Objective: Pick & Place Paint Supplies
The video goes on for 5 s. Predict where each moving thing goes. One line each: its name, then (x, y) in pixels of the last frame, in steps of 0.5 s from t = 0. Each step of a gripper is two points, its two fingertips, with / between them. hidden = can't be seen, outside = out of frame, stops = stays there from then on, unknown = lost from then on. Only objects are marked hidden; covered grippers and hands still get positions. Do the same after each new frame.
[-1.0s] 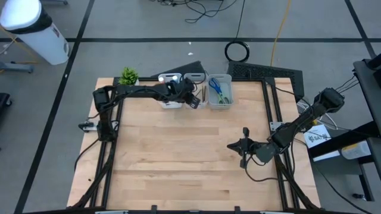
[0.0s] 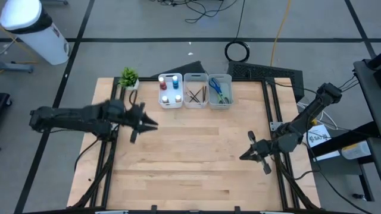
robot's left gripper: (158, 122)/(158, 126) (154, 128)/(153, 132) stops
robot's right gripper: (240, 159)/(240, 159) (240, 150)/(240, 150) (244, 137)/(244, 137) (241, 140)/(241, 140) stops

